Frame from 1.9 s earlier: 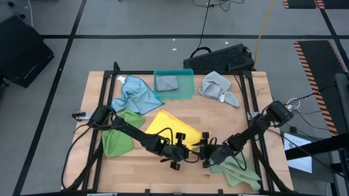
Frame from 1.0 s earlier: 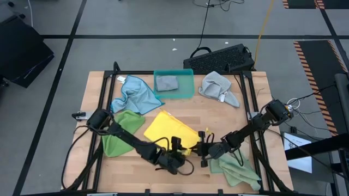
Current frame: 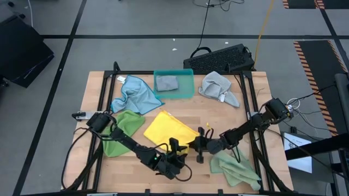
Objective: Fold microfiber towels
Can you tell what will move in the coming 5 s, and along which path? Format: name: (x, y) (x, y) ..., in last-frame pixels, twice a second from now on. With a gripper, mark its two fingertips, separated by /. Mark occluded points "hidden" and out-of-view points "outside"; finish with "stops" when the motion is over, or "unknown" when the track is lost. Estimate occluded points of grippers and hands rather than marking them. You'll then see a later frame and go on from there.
robot's left gripper: (187, 147)/(188, 153) (186, 138)/(187, 148) (186, 150)/(186, 150) (184, 142)/(187, 153) (185, 141)/(186, 148) (185, 145)/(185, 146) (184, 149)/(184, 149) (183, 158)/(183, 158) (182, 160)/(181, 160) stops
robot's right gripper: (186, 145)/(186, 145) (185, 145)/(185, 145) (185, 145)/(185, 145) (185, 145)/(185, 145) (185, 144)/(185, 144) (185, 144)/(185, 144) (186, 146)/(186, 145) (194, 153)/(194, 146) (203, 153)/(202, 146) (201, 149)/(198, 144) (199, 148)/(197, 145)

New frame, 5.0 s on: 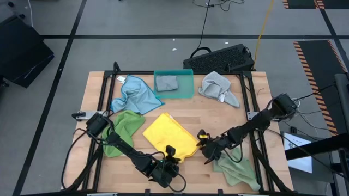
yellow microfiber towel: (171, 137) (175, 143) (179, 148) (180, 156) (179, 158) (177, 157) (177, 156) (176, 155) (176, 153) stops
robot's left gripper: (181, 160)/(181, 160) (179, 158)/(179, 158) (181, 169)/(181, 170) (177, 180)/(177, 181) (176, 180)/(176, 180) (174, 173)/(174, 174) (168, 164)/(168, 164) (172, 151)/(172, 151) (166, 146)/(166, 146) (164, 145)/(164, 145) (162, 142)/(165, 144)
robot's right gripper: (199, 148)/(197, 145) (199, 151)/(199, 151) (201, 164)/(201, 164) (203, 176)/(203, 176) (196, 174)/(196, 173) (192, 170)/(192, 170) (187, 159)/(187, 159) (188, 149)/(188, 149) (186, 141)/(186, 141) (184, 141)/(185, 141) (185, 140)/(185, 137)

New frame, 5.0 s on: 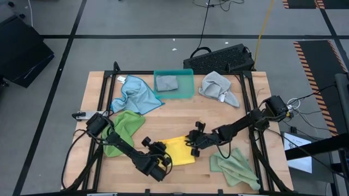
robot's left gripper: (162, 142)/(165, 144) (158, 140)/(163, 144) (169, 143)/(173, 148) (166, 140)/(168, 141) (158, 139)/(159, 140) (158, 138)/(158, 139) (157, 142)/(158, 143) (159, 143)/(159, 145) (159, 155)/(158, 163) (159, 158)/(155, 168) (160, 157)/(158, 161)
robot's right gripper: (185, 140)/(185, 137) (189, 150)/(188, 145) (188, 149)/(187, 148) (178, 151)/(178, 151) (179, 148)/(179, 148) (179, 148)/(179, 148) (179, 152)/(179, 151) (180, 152)/(180, 152) (183, 147)/(183, 147) stops

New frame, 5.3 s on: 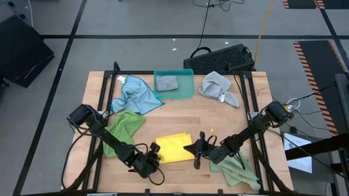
robot's left gripper: (160, 158)/(159, 160) (163, 157)/(163, 157) (164, 157)/(164, 157) (165, 155)/(165, 155) (166, 156)/(166, 156) (166, 156)/(166, 157) (164, 152)/(162, 159) (162, 154)/(160, 162) (156, 151)/(153, 160) (159, 148)/(156, 156) (160, 148)/(158, 154)
robot's right gripper: (184, 147)/(184, 147) (174, 153)/(174, 151) (167, 164)/(168, 157) (166, 160)/(168, 154) (165, 158)/(166, 153) (165, 156)/(165, 155) (165, 156)/(165, 155) (166, 161)/(167, 160) (169, 166)/(169, 166) (169, 166)/(169, 166) (169, 163)/(169, 162)

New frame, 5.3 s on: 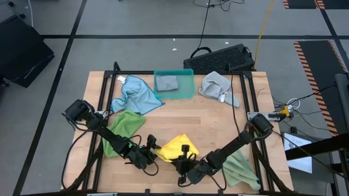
yellow microfiber towel: (177, 150) (176, 148) (173, 144) (171, 142) (167, 144) (168, 151) (168, 157) (168, 153) (168, 150) (169, 149) (169, 148)
robot's left gripper: (161, 147)/(158, 154) (160, 149)/(160, 149) (157, 146)/(157, 146) (154, 124)/(154, 124) (150, 145)/(150, 145) (155, 158)/(155, 158) (155, 161)/(155, 162) (155, 149)/(155, 150) (156, 148)/(156, 148) (158, 138)/(159, 142) (157, 134)/(157, 139)
robot's right gripper: (169, 160)/(169, 160) (170, 161)/(170, 160) (170, 156)/(170, 156) (164, 134)/(164, 133) (167, 146)/(167, 146) (172, 158)/(172, 157) (174, 164)/(174, 163) (174, 153)/(174, 153) (174, 150)/(174, 148) (176, 146)/(179, 140) (181, 146)/(184, 141)

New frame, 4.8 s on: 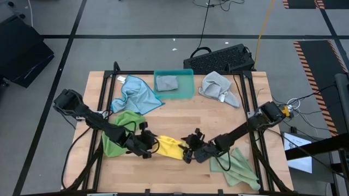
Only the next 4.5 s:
yellow microfiber towel: (169, 148) (169, 148) (170, 148) (170, 148) (170, 148) (171, 148) (172, 148) (172, 135) (171, 115) (171, 95)
robot's left gripper: (158, 136)/(158, 142) (158, 137)/(159, 143) (169, 140)/(169, 145) (170, 138)/(169, 143) (167, 150)/(165, 158) (171, 149)/(169, 159) (170, 148)/(169, 155) (168, 149)/(168, 150) (169, 134)/(169, 134) (170, 95)/(170, 96)
robot's right gripper: (178, 145)/(181, 139) (178, 147)/(180, 142) (172, 148)/(174, 144) (176, 144)/(176, 143) (174, 142)/(175, 142) (175, 144)/(176, 144) (177, 144)/(177, 143) (178, 144)/(179, 141) (190, 138)/(193, 131) (191, 137)/(194, 131)

